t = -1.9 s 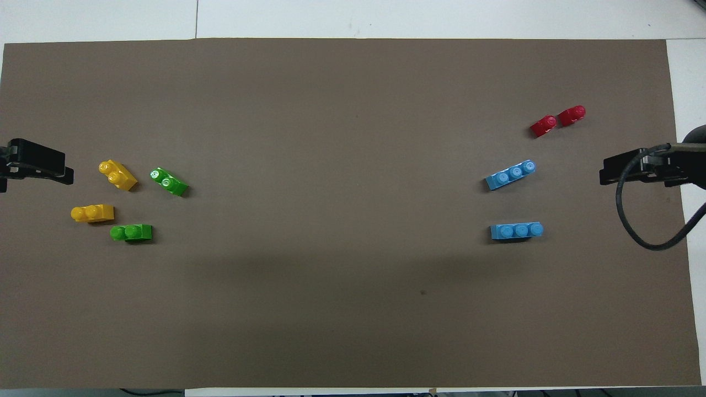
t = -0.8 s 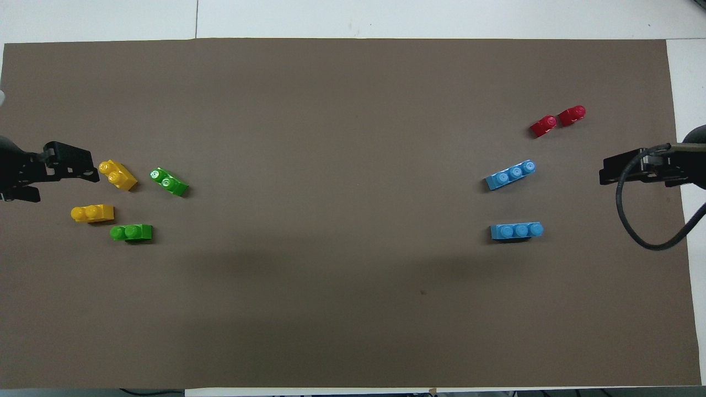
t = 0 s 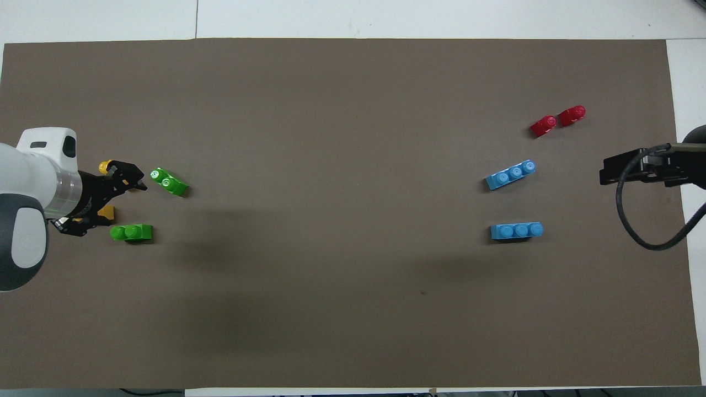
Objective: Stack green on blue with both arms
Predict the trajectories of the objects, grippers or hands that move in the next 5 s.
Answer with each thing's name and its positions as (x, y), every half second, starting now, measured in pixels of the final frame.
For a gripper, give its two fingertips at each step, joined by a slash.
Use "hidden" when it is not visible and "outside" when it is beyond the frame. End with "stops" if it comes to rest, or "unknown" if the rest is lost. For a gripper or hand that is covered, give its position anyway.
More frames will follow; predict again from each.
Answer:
green toy brick: (169, 181) (169, 181) (169, 181) (169, 181) (168, 181) (167, 180) (163, 174) (154, 174) (169, 184) (166, 183) (163, 182)
robot's left gripper: (143, 182)/(112, 216) (158, 170)/(137, 205) (160, 160)/(143, 196) (168, 163)/(149, 197) (167, 164)/(152, 192) (163, 166)/(156, 179) (159, 161)/(152, 174) (148, 163)/(141, 177) (164, 176)/(159, 192) (154, 172)/(151, 189) (153, 172)/(150, 189)
robot's right gripper: (667, 179)/(605, 177) (664, 179)/(603, 173) (618, 173)/(569, 150) (567, 173)/(538, 139) (537, 171)/(518, 133) (540, 168)/(530, 131) (543, 177)/(529, 142) (536, 181)/(522, 148) (532, 186)/(518, 153) (526, 184)/(516, 163) (522, 180)/(516, 167)

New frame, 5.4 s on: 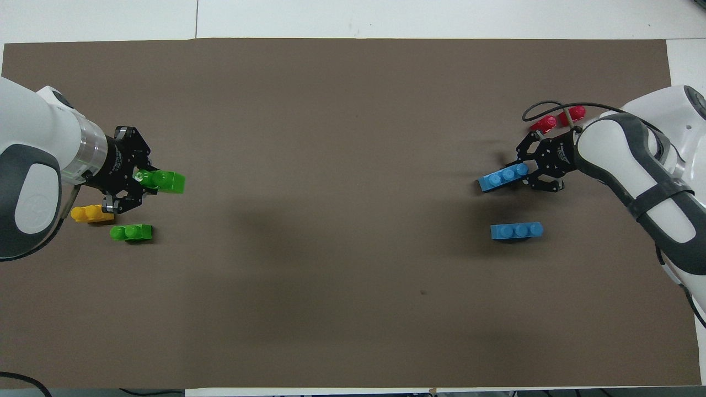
green toy brick: (160, 181) (160, 180) (169, 180) (191, 180) (226, 182) (250, 187) (263, 190) (276, 194) (291, 196) (305, 196) (316, 192)
long blue toy brick: (503, 176) (448, 171) (382, 179) (344, 185) (343, 187) (338, 190) stops
robot's left gripper: (152, 172)/(150, 189) (152, 171)/(150, 189) (155, 170)/(153, 188) (178, 172)/(178, 190) (219, 174)/(219, 192) (234, 177)/(235, 196) (239, 180)/(240, 198) (264, 186)/(265, 204) (278, 188)/(280, 205) (295, 190)/(296, 205) (305, 184)/(307, 200)
robot's right gripper: (514, 179)/(509, 166) (460, 175)/(455, 161) (398, 180)/(395, 165) (353, 194)/(352, 179) (360, 193)/(360, 179) (348, 197)/(348, 184) stops

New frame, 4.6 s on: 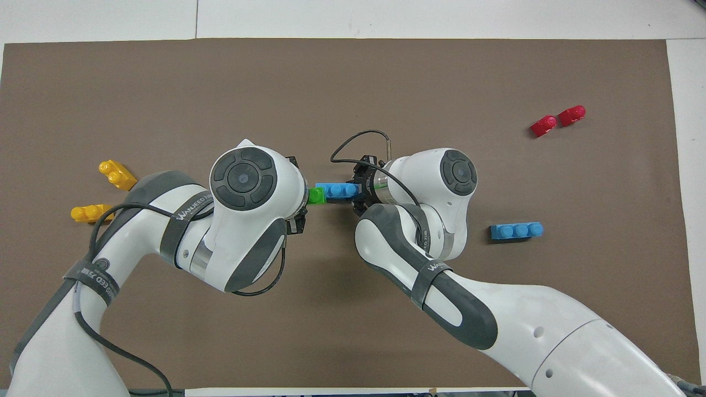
green toy brick: (309, 195) (319, 191) (324, 188) stops
robot's left gripper: (297, 189)/(299, 204) (309, 184)/(311, 199) (314, 180)/(315, 195) (318, 181)/(319, 196) (318, 181)/(319, 196) (318, 181)/(319, 196) (303, 165)/(305, 204) (256, 143)/(255, 187) (186, 127)/(177, 172) (120, 144)/(87, 182) (79, 172)/(23, 193)
robot's right gripper: (350, 197)/(350, 183) (350, 197)/(350, 183) (350, 197)/(350, 183) (350, 197)/(350, 183) (349, 197)/(349, 184) (349, 197)/(349, 184) (349, 197)/(349, 184) (350, 197)/(350, 183) (368, 194)/(368, 155) (442, 174)/(431, 134) (567, 146)/(530, 119)

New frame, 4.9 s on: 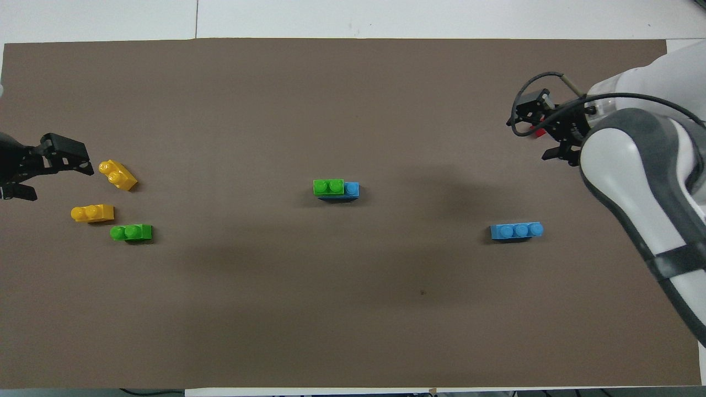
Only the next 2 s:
robot's left gripper: (85, 168)/(32, 192) (53, 181)/outside (48, 190)/outside (57, 187)/outside (53, 186)/outside
robot's right gripper: (544, 153)/(512, 122) (633, 137)/(581, 124) (687, 168)/(628, 156) (704, 192)/(642, 181) (704, 194)/(641, 183)

